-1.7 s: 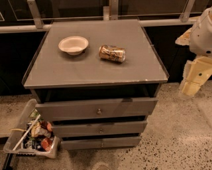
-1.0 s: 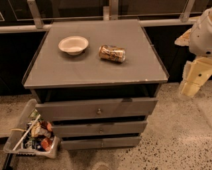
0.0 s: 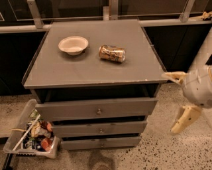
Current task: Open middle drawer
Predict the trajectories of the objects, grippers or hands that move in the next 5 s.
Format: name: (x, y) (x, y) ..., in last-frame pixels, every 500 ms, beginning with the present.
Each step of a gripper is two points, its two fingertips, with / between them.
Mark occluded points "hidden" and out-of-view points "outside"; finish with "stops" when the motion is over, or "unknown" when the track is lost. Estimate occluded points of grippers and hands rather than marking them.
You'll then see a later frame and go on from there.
robot gripper: (162, 75)/(172, 133) (161, 75)/(172, 134) (156, 83)/(166, 140) (150, 94)/(158, 148) (146, 105)/(149, 155) (144, 108)/(146, 156) (142, 111)/(143, 157) (139, 114)/(140, 156) (136, 115)/(136, 154) (134, 116)/(134, 154) (131, 117)/(132, 154)

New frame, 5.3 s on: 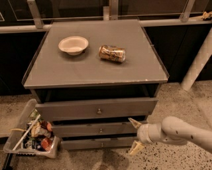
gray wooden drawer with knob: (100, 127) (100, 127) (100, 127) (100, 127) (100, 127) (100, 128) (100, 128) (99, 129) (99, 130) (99, 131) (99, 132)
robot gripper: (129, 119)/(130, 155) (126, 119)/(127, 154) (124, 118)/(124, 152) (124, 116)/(123, 149) (125, 115)/(123, 145) (125, 116)/(123, 142) (123, 118)/(121, 135) (120, 121)/(119, 132) (119, 122)/(119, 131) (120, 125)/(119, 134) (120, 126)/(119, 138)

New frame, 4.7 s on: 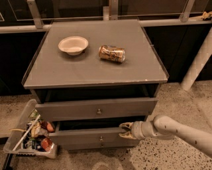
gray wooden drawer with knob: (99, 131) (99, 132) (99, 133) (99, 134) (99, 136) (99, 137) (99, 138) (99, 138) (99, 138) stops
robot gripper: (120, 126)/(119, 134) (120, 127)/(119, 140) (120, 127)/(120, 145) (125, 127)/(122, 149) (126, 131)/(124, 148) (125, 136)/(124, 145) (125, 136)/(124, 146) (125, 135)/(124, 146) (125, 134)/(124, 149) (125, 133)/(124, 152) (129, 138)/(129, 151)

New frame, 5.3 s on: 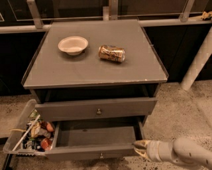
robot gripper: (133, 143)/(134, 148) (138, 155)/(138, 160) (137, 157)/(137, 161) (136, 150)/(136, 163) (138, 140)/(138, 169) (137, 134)/(138, 169) (132, 132)/(130, 169) (130, 138)/(128, 163) (128, 143)/(127, 154) (128, 144)/(127, 155) (129, 145)/(128, 156)

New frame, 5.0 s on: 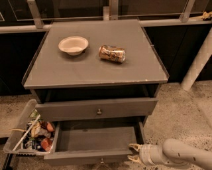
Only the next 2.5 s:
robot gripper: (129, 145)/(128, 156) (129, 147)/(129, 156) (129, 148)/(129, 155) (130, 146)/(131, 158) (132, 140)/(135, 165) (133, 136)/(138, 169)

